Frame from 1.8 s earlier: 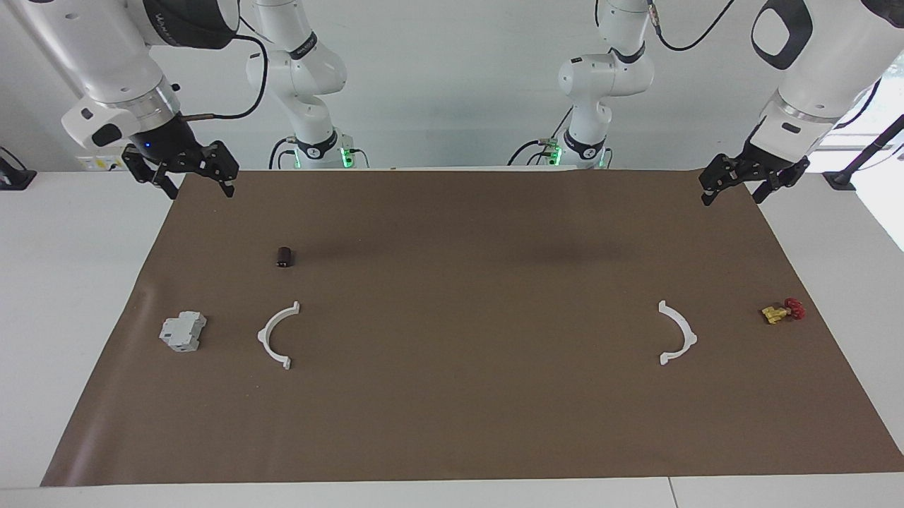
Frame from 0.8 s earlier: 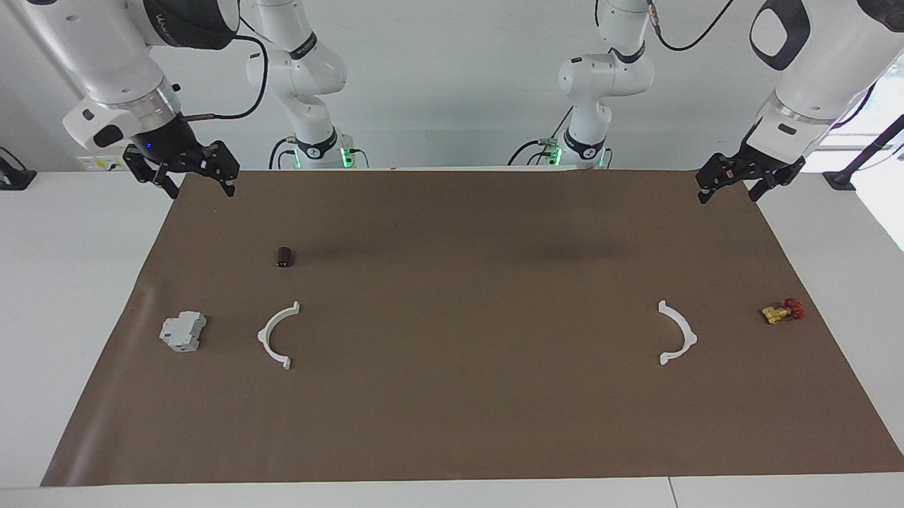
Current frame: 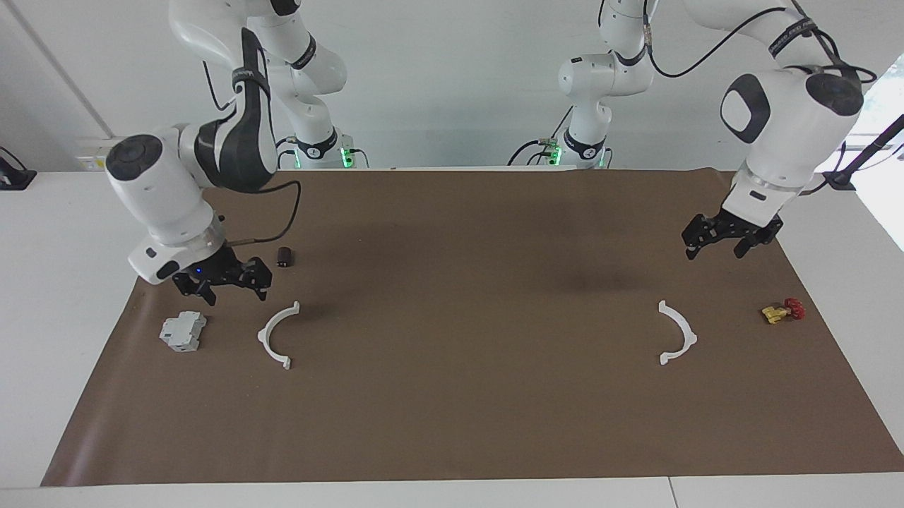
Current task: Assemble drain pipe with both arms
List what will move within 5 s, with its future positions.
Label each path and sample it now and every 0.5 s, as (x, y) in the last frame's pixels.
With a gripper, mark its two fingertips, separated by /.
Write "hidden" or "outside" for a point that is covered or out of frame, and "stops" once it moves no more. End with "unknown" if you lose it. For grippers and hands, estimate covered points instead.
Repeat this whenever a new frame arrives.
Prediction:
white half-ring pipe clamp: (277, 334) (278, 334) (311, 330) (343, 325) (380, 319) (449, 308) (461, 311) stops
white half-ring pipe clamp: (679, 332) (679, 332) (679, 333) (679, 334) (679, 336) (684, 325) (677, 314) (624, 313) (555, 315) (506, 320) (497, 316)
robot's left gripper: (691, 266)/(736, 264) (683, 316)/(724, 318) (680, 333)/(717, 336) (681, 336)/(716, 340) (693, 340)/(702, 341) (699, 331)/(708, 332) (700, 314)/(709, 314) (642, 311)/(652, 311) (569, 311)/(578, 310) (518, 320)/(527, 319) (509, 315)/(517, 314)
robot's right gripper: (220, 310)/(266, 305) (248, 335)/(281, 331) (252, 339)/(276, 335) (262, 338)/(271, 336) (363, 325)/(373, 323) (437, 315)/(446, 314) (439, 318)/(447, 317) (436, 322)/(457, 318) (362, 305)/(406, 302) (250, 205)/(300, 209) (224, 198)/(274, 199)

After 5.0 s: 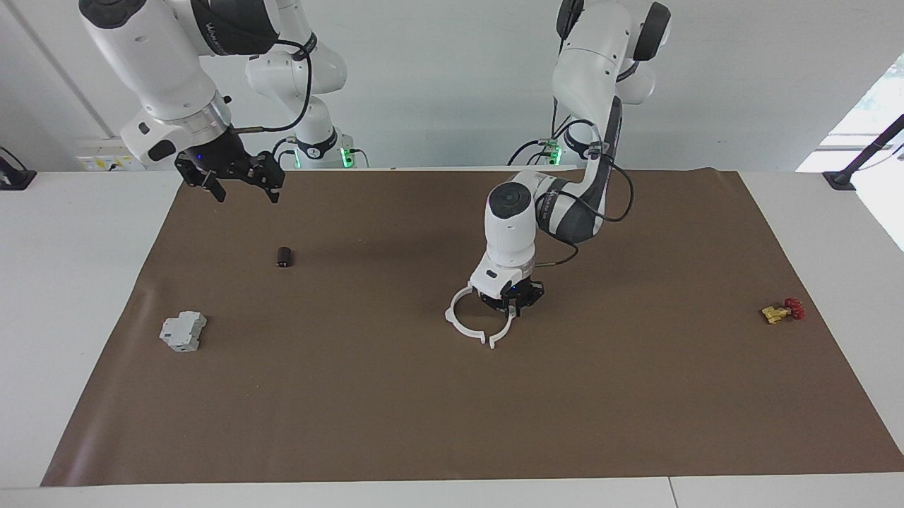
robot's left gripper: (508, 315)/(516, 314) (501, 311)/(509, 310) (500, 311)/(508, 310) (500, 311)/(508, 310) (500, 311)/(508, 311) (499, 313)/(509, 312) (497, 313)/(532, 309) (566, 306)/(606, 296) (630, 294)/(671, 287) (679, 259)/(723, 254) (721, 223)/(767, 219)
robot's right gripper: (224, 197)/(273, 198) (219, 196)/(268, 198) (218, 197)/(267, 199) (216, 198)/(265, 200) (209, 198)/(258, 200) (192, 199)/(242, 200) stops

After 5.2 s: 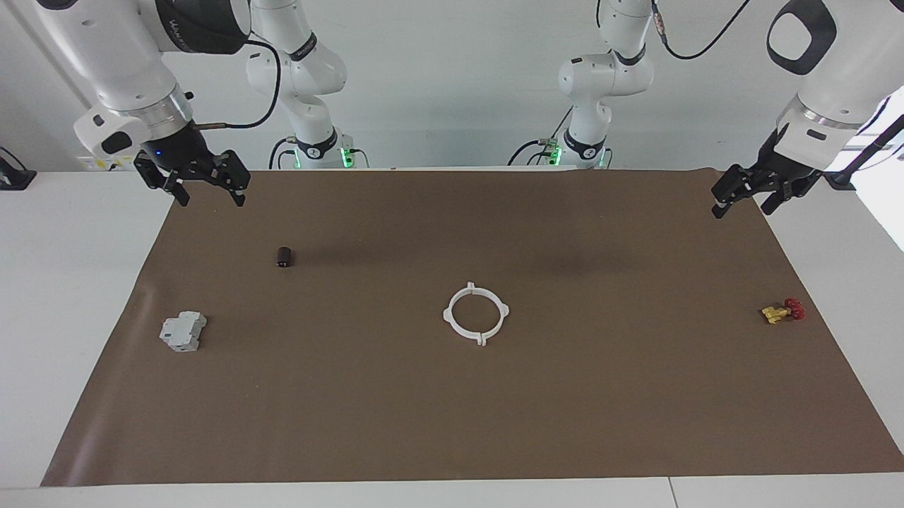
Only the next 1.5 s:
robot's left gripper: (720, 212)/(766, 208) (709, 196)/(754, 193) (708, 196)/(753, 193) unknown

